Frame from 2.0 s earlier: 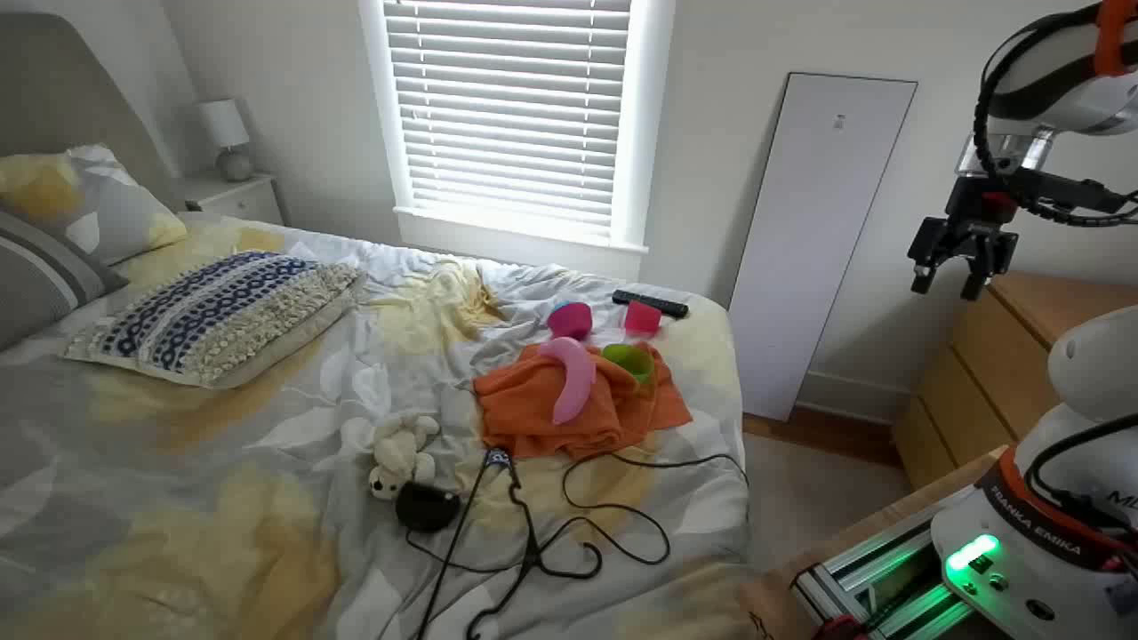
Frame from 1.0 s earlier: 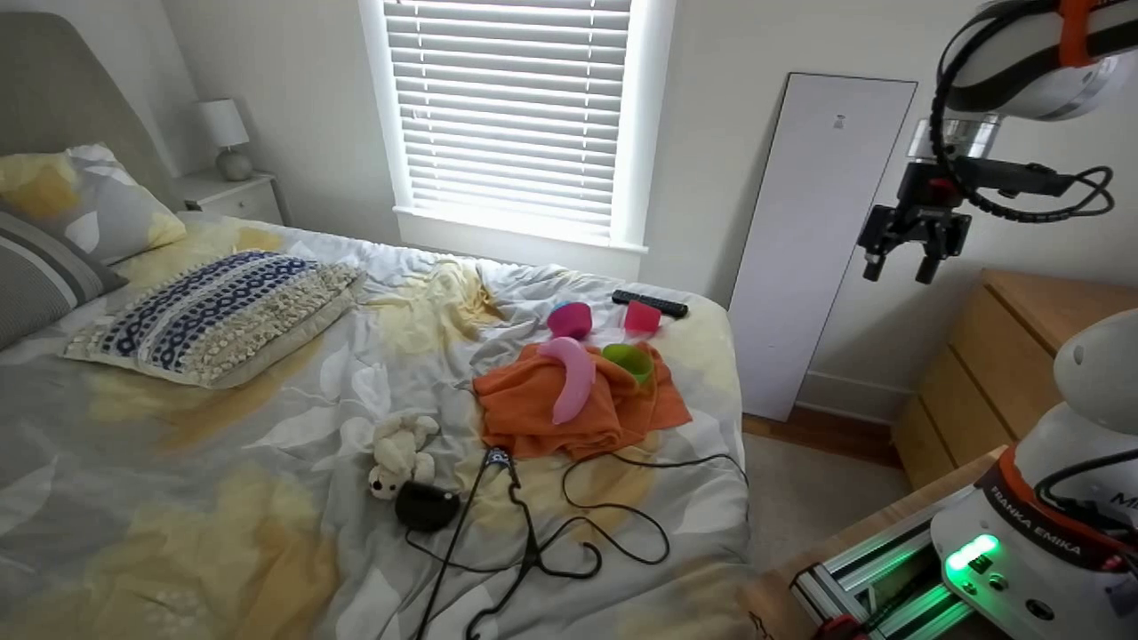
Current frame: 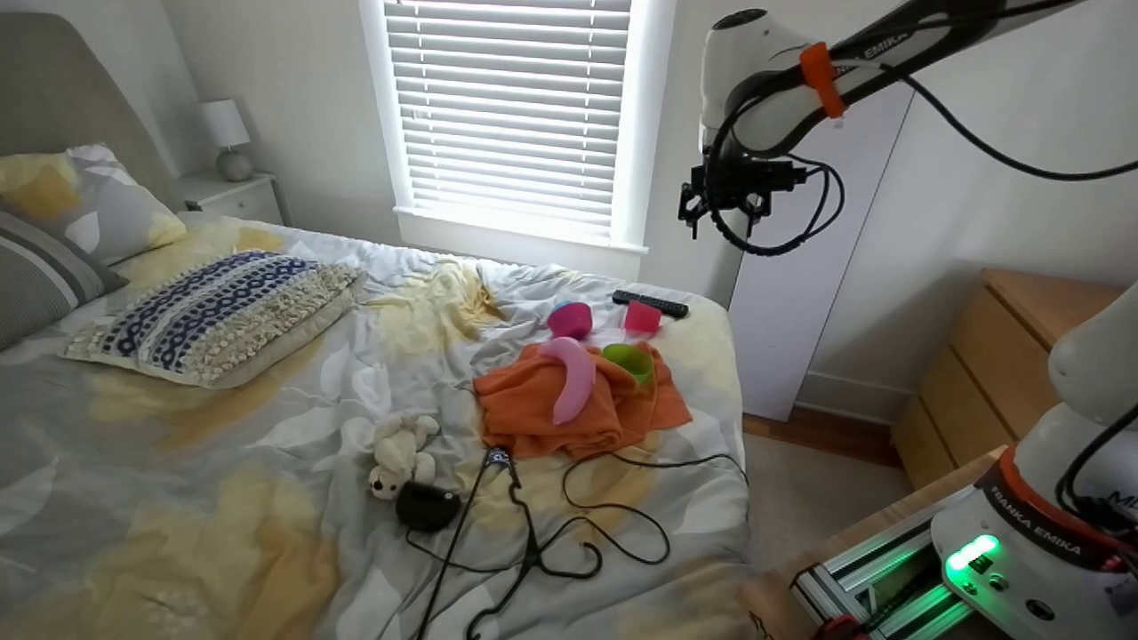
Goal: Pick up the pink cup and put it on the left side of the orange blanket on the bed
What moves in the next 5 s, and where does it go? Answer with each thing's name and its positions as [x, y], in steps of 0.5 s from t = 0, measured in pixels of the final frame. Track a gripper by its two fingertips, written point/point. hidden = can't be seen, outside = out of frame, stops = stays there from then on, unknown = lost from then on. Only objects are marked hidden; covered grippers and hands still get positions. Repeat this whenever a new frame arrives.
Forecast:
gripper: [746, 234]/[697, 236] [704, 242]/[662, 248] [678, 250]/[640, 258] [678, 249]/[641, 256] [667, 273]/[633, 280] [659, 288]/[626, 295] [656, 297]/[624, 302] [662, 302]/[632, 306] [667, 301]/[656, 303] [671, 310]/[670, 310] [669, 290]/[668, 291]

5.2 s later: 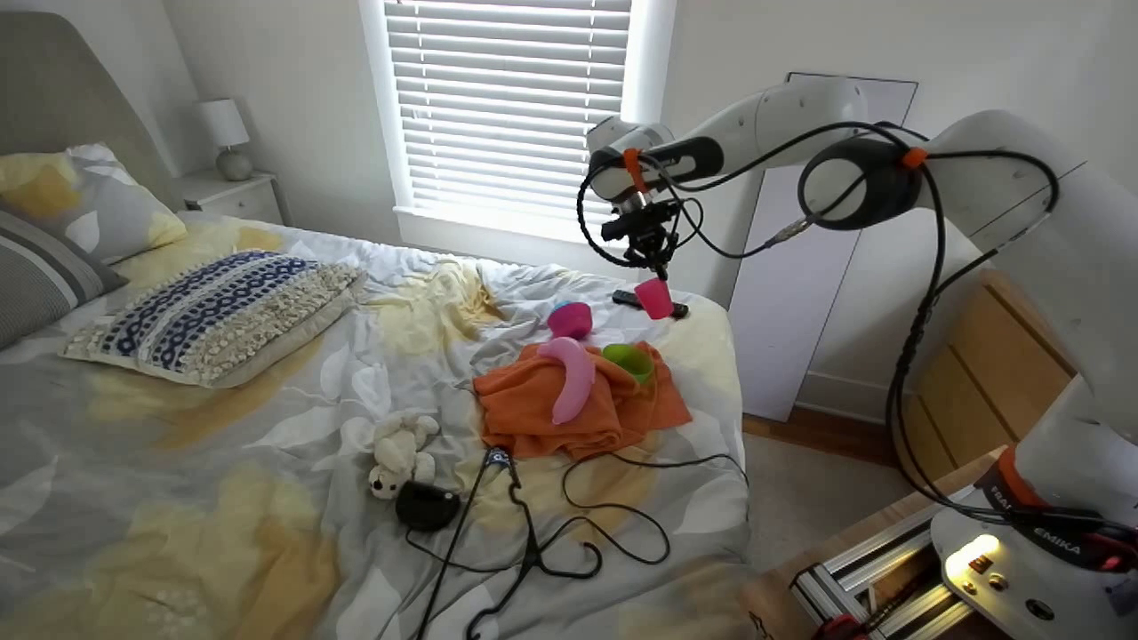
pink cup: [654, 299] [649, 291] [644, 287] [653, 292] [653, 302] [650, 344] [656, 404] [631, 435] [569, 425] [561, 424] [559, 437]
gripper: [666, 277]/[665, 277] [658, 262]/[656, 263] [655, 261]/[654, 261] [665, 264]/[664, 264] [664, 264]/[663, 265] [649, 317]/[648, 318] [645, 372]/[645, 372] [624, 406]/[625, 406] [560, 389]/[560, 390] [568, 396]/[568, 397] [564, 403]/[563, 404]

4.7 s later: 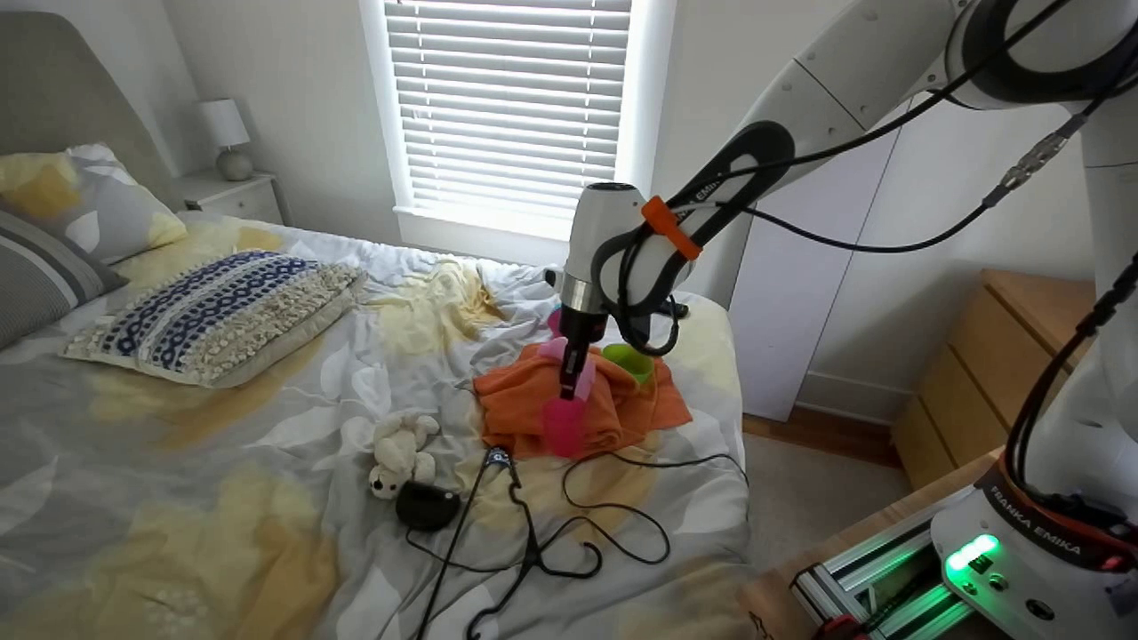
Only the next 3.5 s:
pink cup: [564, 427] [554, 445] [539, 457] stops
gripper: [567, 396]/[567, 397] [556, 415]/[556, 416] [546, 428]/[545, 429] [545, 417]/[545, 418] [545, 409]/[540, 425] [539, 392]/[529, 422] [575, 357]/[556, 377] [626, 338]/[607, 360]

